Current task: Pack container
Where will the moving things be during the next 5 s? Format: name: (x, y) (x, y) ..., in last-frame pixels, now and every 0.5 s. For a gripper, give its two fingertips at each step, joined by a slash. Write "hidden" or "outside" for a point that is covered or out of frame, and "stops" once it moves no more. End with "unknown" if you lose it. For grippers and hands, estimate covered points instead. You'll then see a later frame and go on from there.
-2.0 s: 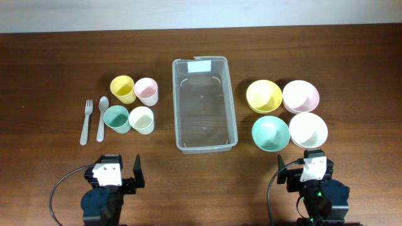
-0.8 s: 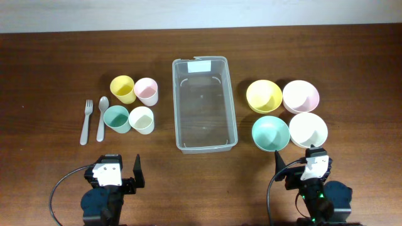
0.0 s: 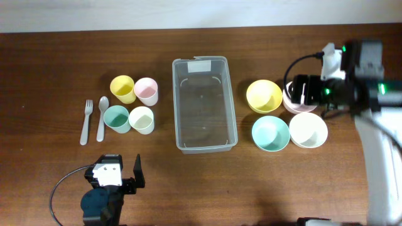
white bowl: (308, 130) (308, 130) (308, 130) (317, 131) (315, 124) (274, 83) (200, 80) (200, 88) stops
pink bowl: (301, 97) (301, 97) (301, 97) (301, 97) (301, 97) (301, 97) (301, 97) (301, 97) (301, 97) (300, 97) (301, 83)
robot's right gripper: (291, 89)/(326, 91) (321, 108)/(349, 123) (309, 124)/(329, 138) (313, 136)/(319, 142) (332, 141)/(332, 141) (292, 85)/(292, 85) (215, 79)/(215, 79) (203, 80)/(215, 79) (255, 45)/(272, 46) (307, 85)/(324, 96) (303, 107)/(313, 114)

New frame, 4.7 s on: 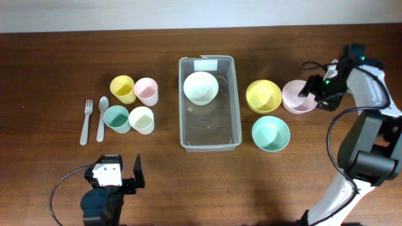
pink bowl: (300, 97) (302, 74) (304, 52) (221, 71) (200, 80) (200, 84) (200, 88) stops
yellow bowl: (264, 97) (263, 97) (263, 97) (263, 97) (263, 97) (263, 97) (263, 97) (262, 90) (237, 74) (199, 74) (198, 89)
robot's right gripper: (300, 95)/(316, 105) (309, 107)/(311, 108) (316, 68)/(316, 68) (215, 72)/(215, 72) (204, 82)/(212, 82) (276, 45)/(289, 49) (282, 89)/(295, 96) (269, 98)/(270, 98) (261, 52)/(261, 52) (210, 79)/(210, 79) (214, 75)/(221, 74)

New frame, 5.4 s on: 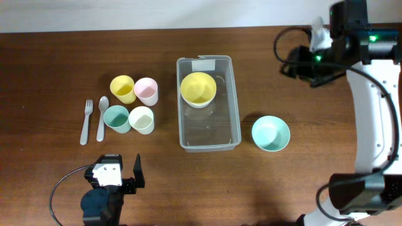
teal bowl: (271, 134) (271, 134) (250, 102) (228, 70) (213, 74) (198, 87) stops
robot's right gripper: (282, 74)/(299, 78) (280, 131)/(295, 138) (278, 132)/(278, 132) (247, 61)/(247, 61) (212, 84)/(212, 84) (215, 77)/(221, 76) (274, 59)/(275, 59) (209, 77)/(209, 77) (211, 85)/(211, 85) (290, 38)/(303, 41) (371, 48)/(392, 75)

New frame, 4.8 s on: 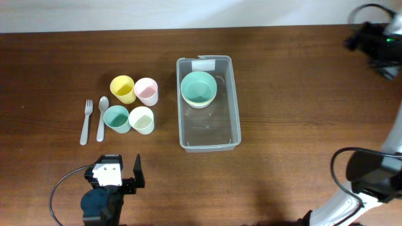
yellow cup: (124, 89) (124, 89) (124, 89) (124, 89) (124, 89) (113, 91) (112, 53) (179, 82) (220, 110) (222, 115) (221, 117)
robot's left gripper: (104, 156)/(138, 155) (107, 149)/(141, 150) (84, 109)/(122, 107) (96, 78)/(125, 74) (99, 91)/(122, 87) (106, 96)/(111, 94) (99, 54)/(99, 54) (172, 77)/(172, 77) (209, 102)/(209, 102) (213, 106)/(213, 106) (195, 82)/(223, 94)
robot's right gripper: (349, 44)/(372, 65) (374, 49)/(394, 77) stops

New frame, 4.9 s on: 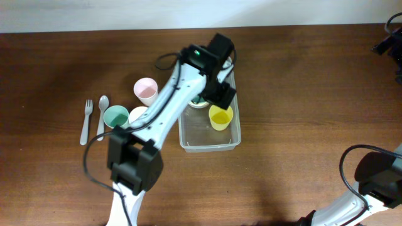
pink cup: (146, 92) (146, 92) (148, 91) (150, 90) (153, 70) (193, 81) (219, 103) (220, 110) (221, 115) stops
robot's left gripper: (200, 91)/(226, 103) (112, 64)/(145, 64) (133, 87)/(150, 86) (138, 84)/(146, 84) (141, 78)/(141, 78) (203, 82)/(204, 82) (210, 98)/(212, 99) (207, 100)/(213, 103) (164, 79)/(176, 83) (107, 102)/(120, 99) (112, 116)/(124, 112)

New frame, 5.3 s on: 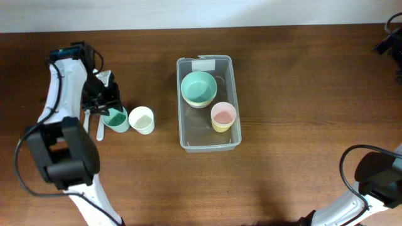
teal cup: (116, 119) (116, 119) (116, 119) (110, 99) (136, 81) (224, 109) (223, 111) stops
white cup: (142, 120) (142, 120) (142, 120) (142, 120) (142, 120) (142, 120) (142, 120) (142, 120) (145, 120) (152, 112) (173, 63)
robot's left gripper: (111, 112)/(123, 109) (90, 117)/(107, 111) (98, 120)/(110, 116) (98, 110)/(98, 110) (149, 70)/(149, 70) (215, 101)/(215, 101) (198, 85)/(212, 94) (121, 90)/(137, 91) (130, 122)/(145, 121) (137, 118)/(137, 118) (185, 74)/(185, 74)

